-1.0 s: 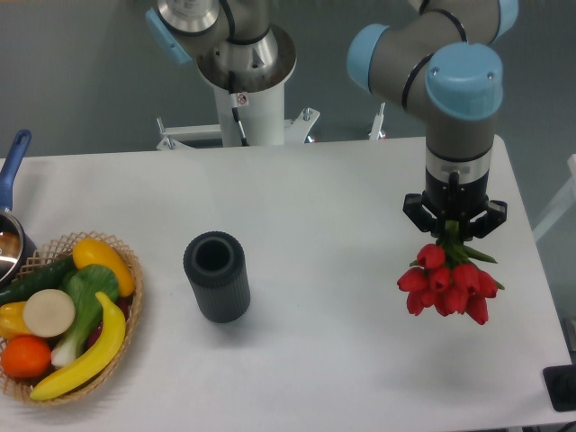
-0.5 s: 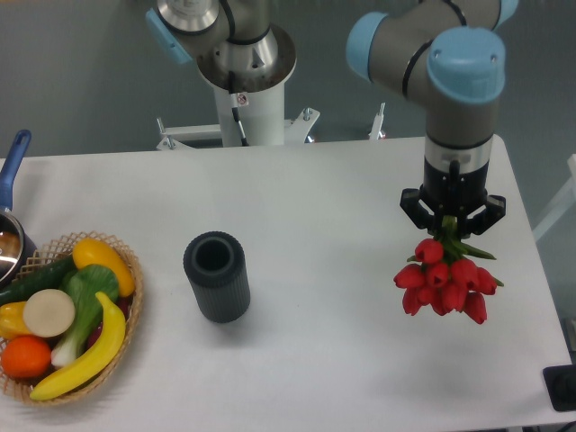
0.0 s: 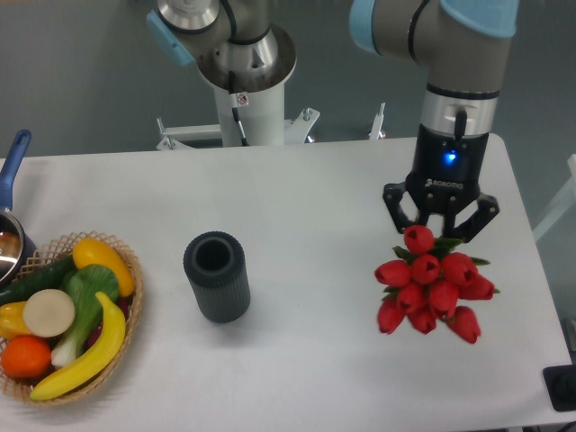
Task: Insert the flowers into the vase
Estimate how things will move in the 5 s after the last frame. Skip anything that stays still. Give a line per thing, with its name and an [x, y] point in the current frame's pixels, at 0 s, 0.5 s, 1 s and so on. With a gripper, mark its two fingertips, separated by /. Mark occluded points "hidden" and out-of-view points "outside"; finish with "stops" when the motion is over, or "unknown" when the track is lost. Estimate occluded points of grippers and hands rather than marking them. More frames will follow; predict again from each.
red tulip bouquet: [433, 281] [385, 304] [250, 275] [189, 215] [193, 200] [200, 210] [193, 226] [190, 233] [204, 226] [211, 222] [213, 219]
dark grey ribbed vase: [217, 276] [217, 276] [217, 276] [217, 276] [217, 276] [217, 276] [217, 276] [217, 271] [212, 261] stops
gripper: [429, 260]/[429, 260] [387, 309]/[387, 309] [241, 292]/[241, 292] [187, 236]/[187, 235] [194, 221]/[192, 219] [208, 234]/[203, 229] [214, 251]/[187, 217] [224, 255]/[187, 209] [243, 246]/[203, 204] [250, 241]/[209, 203] [273, 233]/[230, 200]

